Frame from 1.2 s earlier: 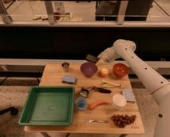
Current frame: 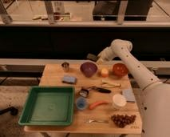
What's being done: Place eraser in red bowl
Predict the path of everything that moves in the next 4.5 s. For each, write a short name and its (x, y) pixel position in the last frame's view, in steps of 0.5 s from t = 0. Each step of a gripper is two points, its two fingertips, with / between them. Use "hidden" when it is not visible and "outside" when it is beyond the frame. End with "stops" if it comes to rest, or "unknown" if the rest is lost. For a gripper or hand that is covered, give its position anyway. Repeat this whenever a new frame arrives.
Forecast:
black eraser: (93, 58) (97, 58) (101, 58) (105, 58) (109, 58) (113, 59) (115, 59) (121, 59) (122, 60) (121, 62)
robot's right gripper: (97, 60)/(97, 59) (107, 59)/(107, 58) (118, 59)/(119, 58) (117, 61)/(118, 60) (117, 63)/(118, 61) (115, 63)/(116, 61) (115, 65)/(118, 59) (123, 65)/(127, 60) (124, 66)/(127, 62) (120, 70)/(128, 59)

